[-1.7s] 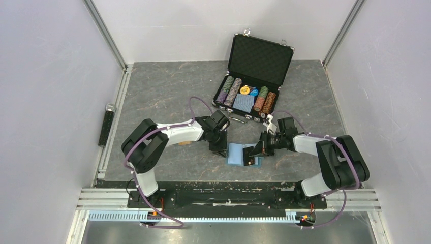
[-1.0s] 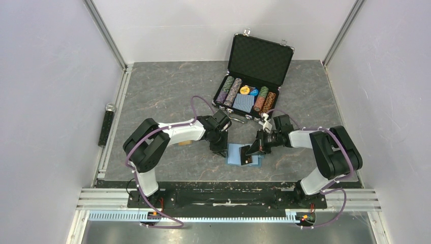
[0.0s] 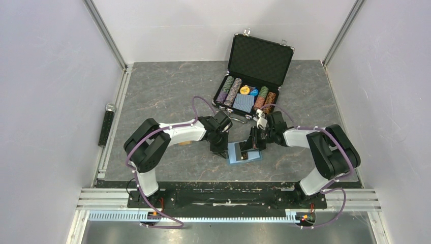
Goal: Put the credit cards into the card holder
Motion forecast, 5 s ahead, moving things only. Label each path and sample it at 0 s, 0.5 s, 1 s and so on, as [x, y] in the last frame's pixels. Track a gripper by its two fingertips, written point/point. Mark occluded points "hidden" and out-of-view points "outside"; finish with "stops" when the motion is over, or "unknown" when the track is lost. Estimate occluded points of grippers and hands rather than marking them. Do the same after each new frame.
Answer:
blue card holder: [245, 152] [250, 152] [254, 152] [251, 155] [250, 156] [251, 156] [250, 158] [247, 159] stops
black credit card: [242, 152] [249, 152] [253, 152] [249, 155] [247, 156] [246, 156] [242, 158] [239, 159] stops
robot's left gripper: [227, 157]/[227, 157] [228, 158]/[229, 158] [230, 157]/[230, 157] [231, 155]/[231, 155] [232, 156]/[232, 156] [232, 156]/[232, 156] [232, 156]/[232, 156] [229, 152]/[229, 152] [224, 141]/[230, 142] [217, 129]/[224, 128] [197, 127]/[204, 124]
robot's right gripper: [242, 150]/[242, 150] [243, 149]/[249, 149] [245, 149]/[255, 148] [244, 152]/[250, 151] [245, 150]/[253, 148] [246, 154]/[251, 152] [243, 156]/[246, 155] [240, 157]/[243, 157] [236, 145]/[242, 143] [226, 131]/[232, 129] [218, 124]/[224, 123]

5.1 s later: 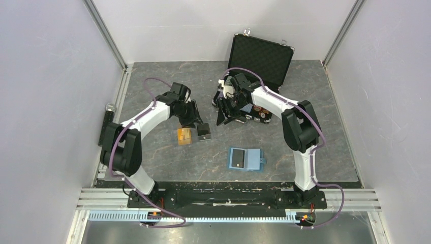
robot's left gripper: [196, 127]/[203, 124] [197, 133]/[202, 132] [202, 133]/[203, 132] [204, 130]/[204, 130] [204, 132]/[205, 132] [206, 131]/[206, 131] [208, 125]/[209, 125] [200, 129]/[207, 128] [203, 129]/[207, 129] [205, 128]/[205, 128] [206, 126]/[206, 126]

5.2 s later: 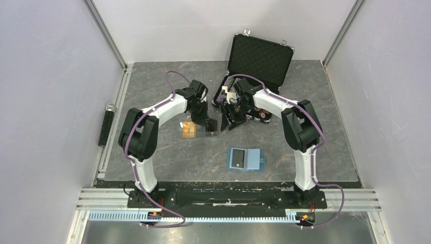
black credit card: [211, 127] [212, 125] [213, 120] [219, 124] [231, 139] [242, 150] [241, 152] [241, 154] [243, 155] stops
robot's left gripper: [208, 126]/[208, 126] [215, 125]/[215, 125] [213, 116]/[213, 116] [214, 122]/[214, 122] [232, 141]/[232, 141] [240, 148]/[240, 148] [240, 149]/[240, 149] [239, 153]/[239, 153] stops
robot's right gripper: [222, 130]/[228, 129] [222, 130]/[228, 129] [224, 127]/[232, 126] [234, 135]/[243, 132] [250, 147]/[261, 145] [254, 152]/[262, 151] [257, 157]/[261, 157] stops

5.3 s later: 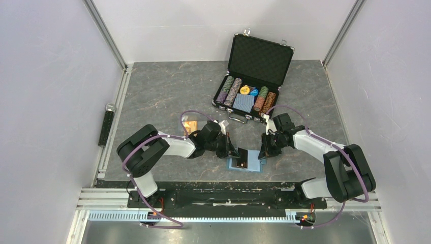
black credit card: [242, 158] [242, 158] [244, 159] [246, 160] [246, 160] [248, 160] [253, 162] stops
robot's left gripper: [240, 156]/[240, 156] [240, 157]/[240, 157] [242, 157]/[242, 157] [244, 158]/[244, 158] [241, 160]/[244, 159] [244, 160]/[248, 160] [248, 162]/[253, 162] [245, 156]/[254, 156] [229, 156]/[236, 154] [229, 160]/[233, 159] [232, 159]/[236, 158]
robot's right gripper: [259, 158]/[259, 158] [258, 158]/[259, 158] [258, 158]/[258, 158] [258, 158]/[258, 158] [258, 158]/[258, 158] [258, 158]/[258, 158] [258, 158]/[259, 158] [255, 154]/[261, 154] [253, 146]/[257, 145] [244, 159]/[245, 159] [244, 163]/[244, 163]

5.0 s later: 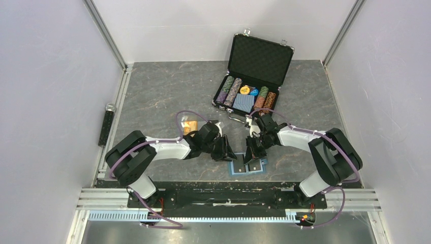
blue card holder: [247, 164] [247, 164] [246, 164] [240, 160] [235, 153] stops
black credit card: [239, 164] [239, 164] [239, 163] [237, 158] [234, 152] hidden hidden hidden hidden hidden hidden
black credit card: [254, 162] [254, 162] [252, 162] [247, 158] [243, 153] [245, 154] hidden hidden hidden hidden hidden
robot's left gripper: [232, 159]/[236, 158] [233, 160]/[236, 158] [239, 159]/[240, 158] [232, 153]/[232, 153] [235, 147]/[236, 147] [243, 146]/[247, 146] [249, 148]/[253, 147] [234, 129]/[238, 126] [193, 117]/[198, 113] [172, 125]/[180, 122] [178, 131]/[182, 130]
robot's right gripper: [244, 163]/[244, 163] [245, 164]/[245, 164] [244, 164]/[244, 164] [240, 149]/[240, 149] [246, 141]/[246, 141] [248, 136]/[248, 136] [249, 133]/[249, 134] [247, 132]/[247, 132] [239, 129]/[240, 129] [238, 127]/[239, 127] [239, 121]/[240, 121]

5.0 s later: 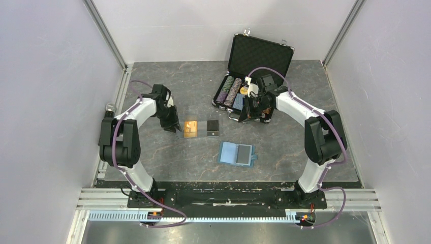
clear tray with orange and black cards: [201, 128] [215, 129] [225, 131] [230, 132] [231, 132] [232, 132] [234, 132] stops
robot's left gripper: [177, 131]/[181, 130] [192, 132]/[192, 132] [204, 135]/[204, 135] [209, 136]/[209, 136] [210, 136]/[211, 136] [212, 136]/[213, 135] [213, 135]/[213, 135] stops
robot's right gripper: [239, 121]/[240, 121] [231, 118]/[232, 118] [220, 123]/[222, 123] [220, 130]/[225, 129] [222, 134]/[227, 132] [220, 135]/[225, 134] [216, 135]/[221, 135] [223, 133]/[231, 131] [226, 133]/[234, 132] [220, 137]/[222, 136] [224, 133]/[227, 133]

